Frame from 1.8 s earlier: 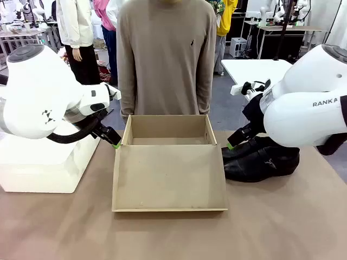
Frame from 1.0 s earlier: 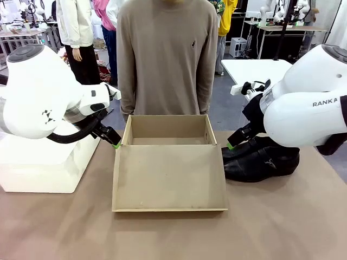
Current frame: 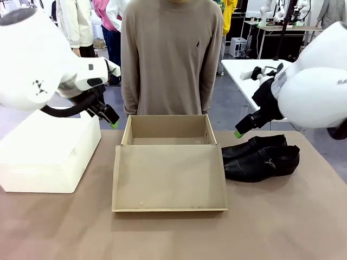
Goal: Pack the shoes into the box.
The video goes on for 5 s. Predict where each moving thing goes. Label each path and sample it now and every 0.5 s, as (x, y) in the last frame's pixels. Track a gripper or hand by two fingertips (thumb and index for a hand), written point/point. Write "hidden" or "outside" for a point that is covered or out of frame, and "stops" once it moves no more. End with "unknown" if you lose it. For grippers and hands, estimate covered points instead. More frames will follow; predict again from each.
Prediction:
white tissue paper sheet: (47, 140) (47, 140) (47, 140) (47, 140) (47, 140) (47, 140) (47, 140) (47, 140) (47, 140) (47, 139) (48, 128)
hand on the left: outside outside outside outside outside outside outside (130, 112)/(124, 121) (78, 99)/(59, 108) (59, 132)/(49, 138) (47, 132)/(44, 136)
hand on the right: outside outside outside outside outside outside outside outside (209, 127)/(211, 131) (209, 126)/(212, 130) (200, 118)/(203, 124)
robot's left gripper: (115, 125)/(96, 114) (112, 113)/(91, 102) (105, 100)/(86, 87) (91, 90)/(80, 75) (82, 87)/(77, 72) (85, 87)/(80, 73) (85, 87)/(79, 72) (85, 86)/(80, 72) (86, 83)/(81, 69) stops
robot's right gripper: (258, 126)/(237, 134) (268, 108)/(246, 116) (271, 97)/(251, 106) (278, 90)/(263, 99) (284, 86)/(273, 96) (285, 85)/(274, 95) (285, 85)/(274, 95) (286, 85)/(275, 95) (286, 85)/(275, 95) (290, 80)/(279, 91) (304, 68)/(301, 83)

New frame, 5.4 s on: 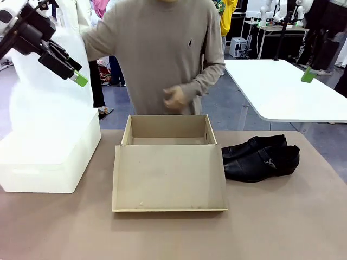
white tissue paper sheet: (53, 84) (95, 73) (136, 63) (156, 95) (164, 141) (175, 160) (174, 165) (178, 162) (173, 160) (170, 159) (170, 157)
hand on the left: (61, 27)/(56, 30) outside outside (123, 16)/(120, 18) (164, 80)/(168, 87) (167, 73)/(171, 89) (160, 129)/(160, 142) (155, 136)/(151, 148) (176, 151)/(169, 169) (184, 158)/(176, 179) (178, 157)/(172, 178)
hand on the right: (163, 90)/(164, 102) (170, 72)/(172, 80) (177, 53)/(181, 59) (198, 97)/(204, 102) (196, 136)/(208, 139) (187, 110)/(185, 118) (163, 111)/(163, 120) (156, 114)/(158, 123) (165, 127)/(167, 135) (167, 136)/(168, 144) (163, 141)/(162, 148)
robot's right gripper: (301, 66)/(304, 81) (298, 67)/(300, 82) (297, 67)/(300, 82) (288, 79)/(294, 94) (287, 91)/(295, 105) (285, 93)/(293, 107) (284, 93)/(293, 107) (275, 102)/(282, 116) (270, 116)/(277, 129) (267, 121)/(274, 134) (266, 122)/(274, 135)

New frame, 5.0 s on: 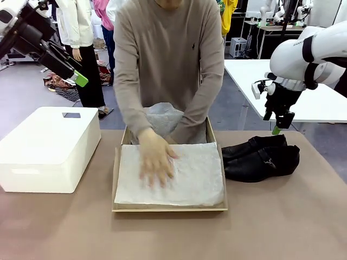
black leather shoe: (254, 150) (254, 150) (254, 150) (254, 150) (254, 150) (254, 149) (254, 148) (254, 147) (254, 143) (256, 135) (261, 121)
hand on the left: (178, 157)/(172, 178) (160, 146)/(156, 159) (150, 132)/(148, 140) (153, 119)/(151, 128) (152, 117)/(151, 126) (148, 117)/(146, 125) (144, 116)/(141, 124) (141, 116)/(138, 123) outside outside outside
hand on the right: (163, 141)/(162, 148) (172, 128)/(171, 136) (181, 119)/(181, 128) (185, 118)/(186, 127) (184, 118)/(184, 125) (195, 122)/(197, 127) (206, 126)/(210, 129) (213, 128)/(217, 130) (212, 128)/(217, 130) outside outside
robot's right gripper: (266, 122)/(274, 135) (264, 127)/(271, 139) (264, 127)/(270, 140) (262, 129)/(268, 141) (261, 132)/(267, 144) (261, 135)/(267, 146) (262, 140)/(264, 145) (263, 143)/(264, 143) (264, 136)/(264, 137) (269, 130)/(269, 130) (278, 115)/(278, 116)

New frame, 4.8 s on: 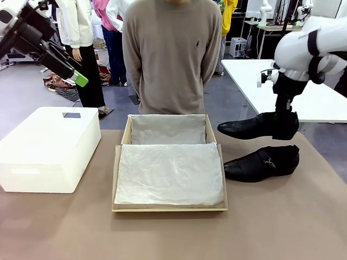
black leather shoe: (260, 127) (262, 112) (240, 108) (218, 103) (203, 104) (193, 107) (184, 113) (176, 119) (173, 125) (173, 131) (174, 135)
robot's right gripper: (275, 121)/(275, 122) (276, 104)/(276, 105) (248, 98)/(248, 98) (226, 96)/(226, 97) (226, 96)/(226, 97) (215, 100)/(215, 101) (197, 107)/(197, 108) (190, 114)/(190, 115) (187, 122)/(187, 122) (187, 128)/(187, 128) (187, 125)/(186, 129)

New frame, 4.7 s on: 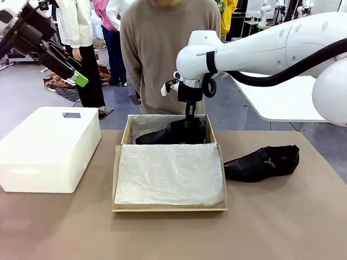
black leather shoe: (173, 134) (174, 137) (176, 139) (176, 140) (176, 140) (176, 140) (176, 140) (175, 138) (171, 130) (168, 133) (168, 134)
hand on the left: outside outside outside outside outside outside outside (155, 107)/(147, 113) (151, 112)/(145, 115) (156, 114)/(151, 118) (158, 117)/(157, 117)
hand on the right: outside outside outside outside (212, 127)/(215, 130) (202, 118)/(205, 122) (184, 108)/(191, 112) (183, 135)/(190, 141) (180, 127)/(182, 138) (172, 126)/(176, 138) (179, 117)/(182, 130)
robot's right gripper: (187, 128)/(187, 129) (187, 121)/(186, 126) (187, 113)/(186, 122) (187, 113)/(186, 123) (195, 104)/(195, 114) (228, 96)/(232, 107) (257, 101)/(264, 114) (260, 105)/(267, 117) (260, 104)/(267, 117) (271, 114)/(277, 127) (278, 125)/(284, 140)

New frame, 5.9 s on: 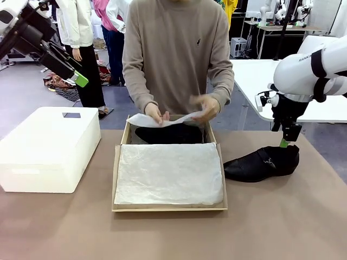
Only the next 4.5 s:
black leather shoe: (261, 164) (261, 164) (261, 164) (261, 164) (261, 164) (260, 162) (263, 155) (266, 144) (265, 129) (261, 120)
hand on the left: (161, 122)/(166, 116) (166, 123)/(163, 130) (160, 123)/(160, 138) (156, 125)/(158, 139) (156, 123)/(157, 139) (160, 118)/(159, 135) (160, 107)/(159, 116) (155, 105)/(152, 109) (145, 113)/(140, 118) (140, 115)/(137, 122)
hand on the right: (191, 100)/(193, 118) (190, 131)/(194, 141) (189, 140)/(193, 147) (184, 138)/(187, 146) (180, 136)/(183, 145) (180, 135)/(182, 145) (200, 126)/(202, 132) (212, 123)/(216, 127) (212, 127)/(216, 130) (209, 125)/(213, 129)
robot's right gripper: (275, 133)/(282, 147) (275, 135)/(282, 150) (274, 138)/(281, 153) (273, 143)/(280, 157) (273, 148)/(277, 158) (274, 153)/(275, 156) (277, 149)/(278, 150) (283, 139)/(284, 140) (287, 123)/(287, 124) (278, 119)/(278, 120)

